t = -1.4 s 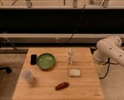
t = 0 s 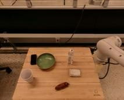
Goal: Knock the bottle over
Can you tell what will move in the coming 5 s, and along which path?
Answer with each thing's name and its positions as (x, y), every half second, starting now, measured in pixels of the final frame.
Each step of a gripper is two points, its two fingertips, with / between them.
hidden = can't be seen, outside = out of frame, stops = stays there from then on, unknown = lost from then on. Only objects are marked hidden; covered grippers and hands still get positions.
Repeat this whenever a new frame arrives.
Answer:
robot's right gripper: (96, 73)/(92, 58) (95, 69)/(91, 56) (94, 67)/(90, 54) (93, 66)/(89, 53) (92, 65)/(88, 52) (91, 65)/(86, 52) (90, 65)/(85, 53) (89, 65)/(84, 53) (87, 65)/(82, 53) (84, 65)/(78, 54) (80, 65)/(73, 54)

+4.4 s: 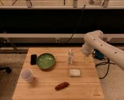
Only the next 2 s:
small white bottle: (71, 57) (71, 57) (69, 57) (62, 57) (64, 54)
robot's right gripper: (85, 65)/(79, 54) (81, 65)/(74, 54) (77, 65)/(70, 54) (76, 64)/(69, 54) (75, 64)/(67, 54)

